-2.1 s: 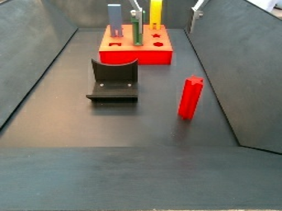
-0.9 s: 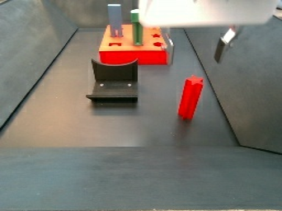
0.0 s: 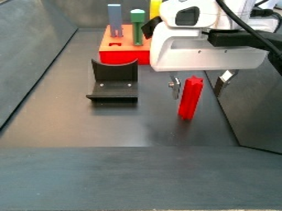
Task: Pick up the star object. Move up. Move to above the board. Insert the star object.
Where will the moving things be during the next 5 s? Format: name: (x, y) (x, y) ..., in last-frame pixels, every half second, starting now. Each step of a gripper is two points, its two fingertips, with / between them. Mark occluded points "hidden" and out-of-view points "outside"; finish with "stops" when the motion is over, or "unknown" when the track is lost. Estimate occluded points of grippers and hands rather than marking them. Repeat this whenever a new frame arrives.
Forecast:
red star-shaped peg: (191, 97) (194, 96) (197, 95) (198, 96) (203, 88) (210, 76) (225, 55) (242, 33) (249, 11) (224, 1) hidden
gripper: (176, 96)/(213, 94) (179, 103)/(214, 99) (189, 103)/(205, 101) (190, 104)/(205, 101) (193, 95)/(208, 93) (199, 84)/(217, 82) (214, 70)/(234, 68) (230, 47)/(253, 45) (252, 3)/(279, 3) outside outside

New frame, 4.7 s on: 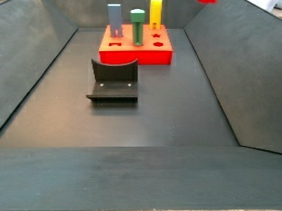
red star-shaped peg: (208, 0) hidden hidden hidden hidden (159, 0) (159, 0) (160, 1) (159, 7) (157, 14) (156, 21)
gripper: outside outside outside outside outside outside outside outside (156, 5)/(167, 5) (150, 16)/(160, 15) (151, 24)/(161, 24)

